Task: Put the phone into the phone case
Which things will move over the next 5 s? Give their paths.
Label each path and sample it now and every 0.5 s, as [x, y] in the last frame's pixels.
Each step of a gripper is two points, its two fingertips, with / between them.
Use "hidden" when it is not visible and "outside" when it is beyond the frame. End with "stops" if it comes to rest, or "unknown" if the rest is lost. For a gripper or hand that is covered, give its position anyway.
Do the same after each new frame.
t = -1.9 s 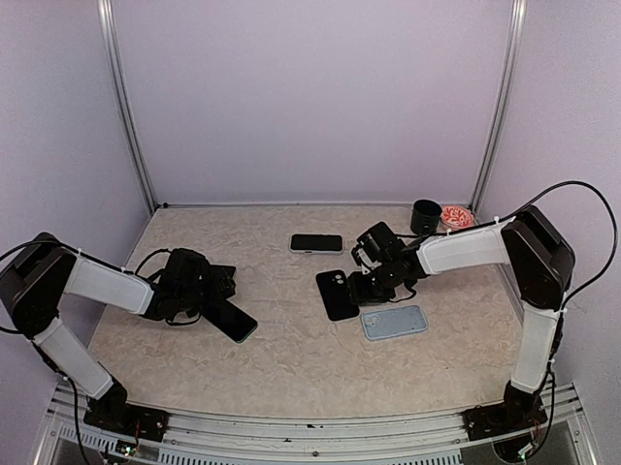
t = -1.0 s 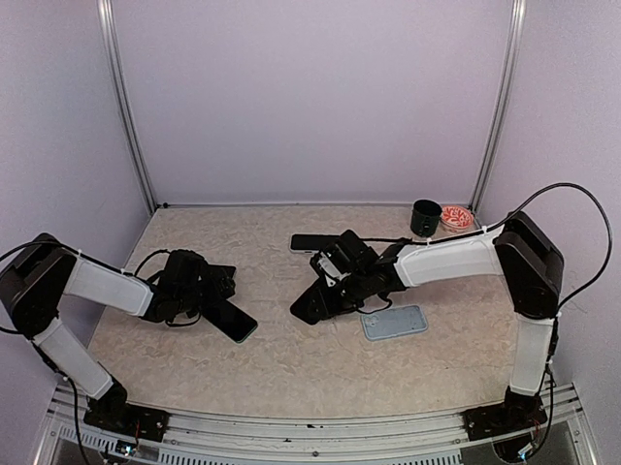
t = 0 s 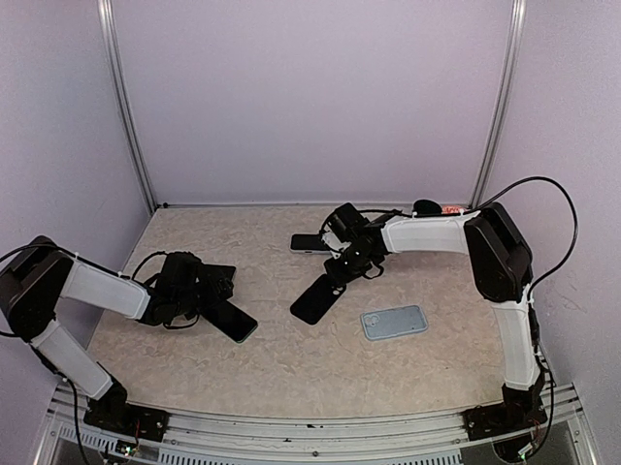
black phone case: [318, 298] [318, 298] [316, 296] [318, 291] [331, 291] stops
black phone with teal edge: [228, 319] [228, 319] [228, 319] [228, 319] [228, 319] [228, 319] [229, 321] [232, 320] [240, 318] [254, 317] [268, 325]
robot's left gripper: [203, 301]/[231, 284] [203, 301]/[231, 284] [203, 301]/[231, 284] [204, 300]/[232, 284] [204, 299]/[232, 283] [203, 302]/[231, 284] [192, 317]/[220, 297] [197, 317]/[225, 298] [212, 307]/[241, 288] [239, 298]/[269, 282] [265, 302]/[296, 291]
robot's right gripper: [330, 282]/[341, 276] [332, 281]/[341, 276] [336, 280]/[340, 279] [345, 280]/[345, 280] [363, 287]/[363, 287] [358, 280]/[370, 279] [319, 274]/[335, 270] [289, 292]/[304, 285] [292, 294]/[307, 286] [312, 282]/[329, 274] [337, 274]/[357, 267]

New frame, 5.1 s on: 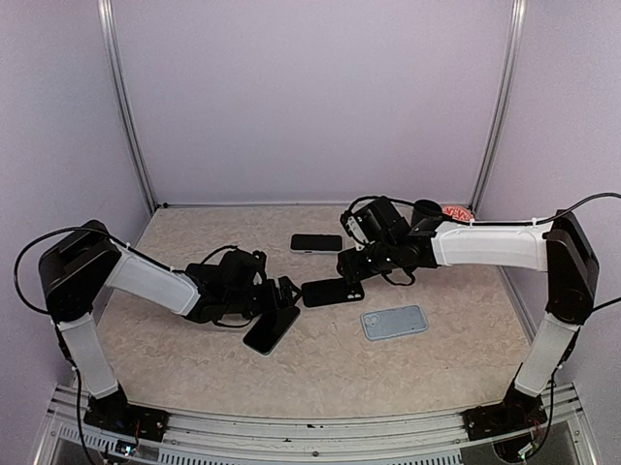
robot's left gripper: [270, 304]/[300, 294] [248, 297]/[280, 284] [231, 322]/[263, 305] [228, 331]/[265, 328] [244, 325]/[279, 335] [252, 326]/[285, 339] [254, 327]/[284, 340] [255, 323]/[285, 336] [256, 323]/[285, 337] [258, 323]/[284, 336] [251, 324]/[277, 337]
robot's right gripper: [338, 270]/[360, 263] [327, 277]/[349, 267] [291, 285]/[310, 274] [284, 296]/[303, 286] [295, 300]/[314, 289] [301, 301]/[320, 289] [301, 301]/[321, 289] [302, 300]/[321, 289] [302, 300]/[322, 288] [303, 299]/[323, 287] [303, 288]/[320, 281]

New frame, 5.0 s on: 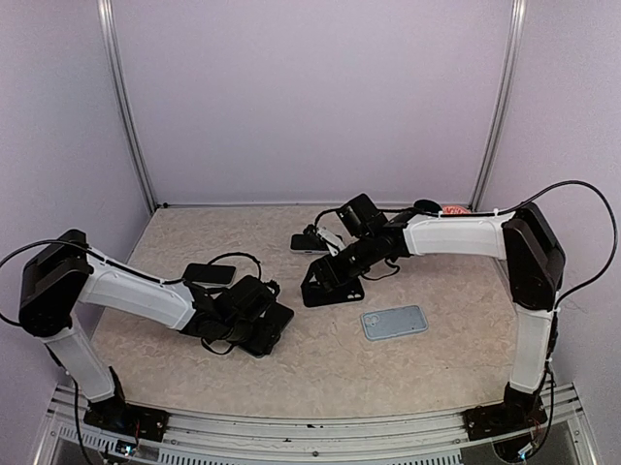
black phone with teal edge: [266, 329] [272, 327] [279, 324] [283, 323] [283, 323] [285, 318] [290, 304] [295, 290] [296, 278] [297, 269] [297, 272]
robot's left gripper: [251, 325]/[277, 338] [254, 319]/[280, 333] [262, 319]/[288, 335] [264, 318]/[290, 336] [264, 318]/[290, 337] [265, 309]/[296, 331] [248, 290]/[283, 300] [253, 286]/[275, 281] [269, 286]/[279, 275] [281, 283]/[285, 271] [288, 281]/[289, 272]
robot's right gripper: [303, 289]/[320, 282] [297, 294]/[312, 290] [294, 300]/[308, 299] [292, 306]/[302, 306] [293, 314]/[297, 316] [292, 315]/[293, 315] [303, 300]/[304, 301] [314, 282]/[315, 283] [318, 267]/[319, 267] stops

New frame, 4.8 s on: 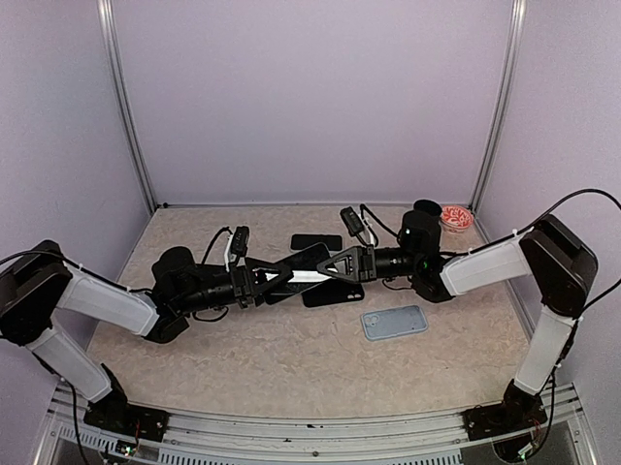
black phone with teal edge: [297, 272] [297, 271] [298, 271] [297, 271] [296, 272] [294, 278] [297, 279] [307, 279] [314, 286] [317, 283] [319, 284]
robot's left gripper: [288, 280]/[289, 270] [288, 279]/[290, 272] [285, 280]/[290, 272] [286, 281]/[288, 277] [287, 279]/[288, 277] [284, 282]/[285, 281] [288, 277]/[289, 276] [301, 278]/[302, 277] [306, 286]/[307, 285] [309, 283]/[310, 282] [311, 285]/[313, 283]
robot's right gripper: [319, 267]/[319, 268] [320, 268]/[320, 268] [320, 267]/[320, 268] [320, 267]/[320, 268] [320, 268]/[321, 269] [331, 260]/[333, 265] [343, 266]/[352, 270] [352, 266]/[367, 270] [352, 269]/[369, 273] [349, 273]/[366, 277] [349, 278]/[366, 282]

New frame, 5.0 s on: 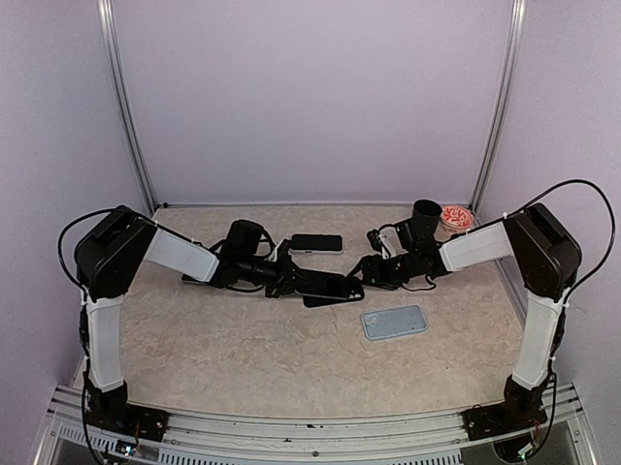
black phone case: [333, 292] [333, 292] [331, 294] [324, 299] [323, 299] [323, 299] [323, 299] [323, 299] [323, 298] [323, 300] [320, 303]
black phone with teal edge: [319, 284] [320, 284] [320, 286] [318, 292] [319, 293] [320, 293] [321, 293] [321, 293] [322, 293] [321, 294] [318, 298]
robot's left gripper: [311, 285]/[313, 283] [312, 285]/[313, 283] [313, 288]/[314, 286] [309, 295]/[310, 293] [309, 296]/[310, 294] [311, 296]/[312, 294] [314, 296]/[315, 294] [315, 295]/[316, 293] [315, 295]/[315, 293] [314, 297]/[314, 295] [311, 300]/[311, 298]
robot's right gripper: [349, 278]/[366, 282] [348, 281]/[364, 285] [343, 282]/[359, 286] [335, 286]/[351, 289] stops

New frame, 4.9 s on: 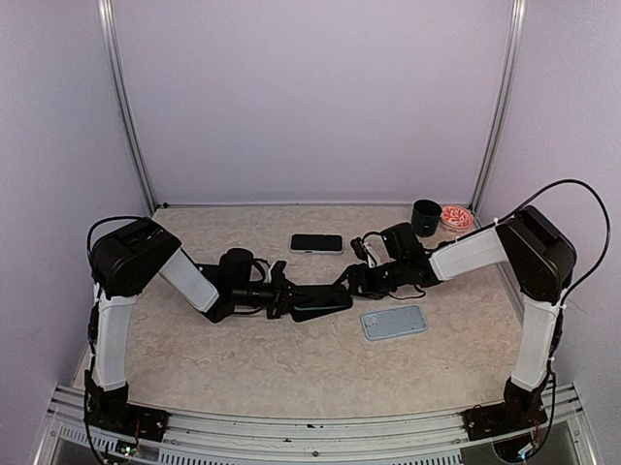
robot's left gripper: [311, 300]/[312, 298] [309, 301]/[310, 299] [309, 296]/[310, 294] [310, 291]/[311, 289] [312, 292]/[312, 290] [312, 291]/[313, 290] [310, 294]/[311, 289] [306, 296]/[309, 286] [293, 295]/[298, 283] [283, 297]/[289, 284] [287, 292]/[291, 276]
robot's right gripper: [332, 289]/[348, 292] [337, 281]/[352, 285] [338, 282]/[354, 286] [335, 287]/[349, 292] [334, 286]/[342, 292] [339, 287]/[342, 291] [340, 285]/[341, 288] [340, 284]/[341, 287] stops

